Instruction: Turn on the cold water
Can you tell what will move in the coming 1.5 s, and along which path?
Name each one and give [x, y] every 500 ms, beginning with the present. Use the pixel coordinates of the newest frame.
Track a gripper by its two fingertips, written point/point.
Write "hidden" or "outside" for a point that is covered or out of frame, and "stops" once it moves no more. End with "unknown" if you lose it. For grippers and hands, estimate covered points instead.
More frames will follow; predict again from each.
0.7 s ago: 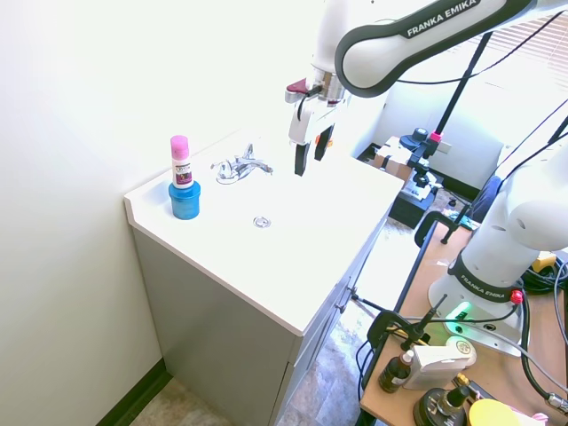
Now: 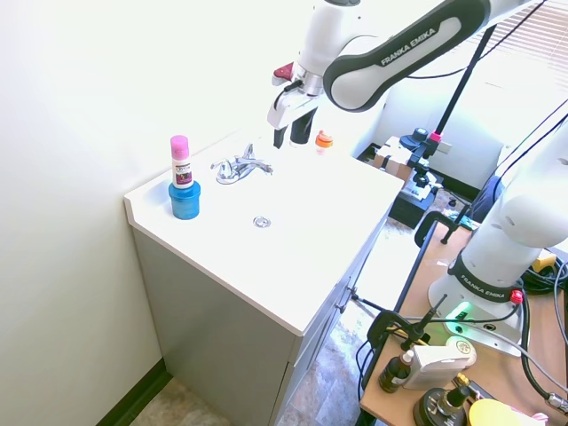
white robot gripper with black fingers: [277, 147]/[297, 131] [252, 133]/[274, 117] [254, 136]/[274, 119] [261, 143]/[280, 125]

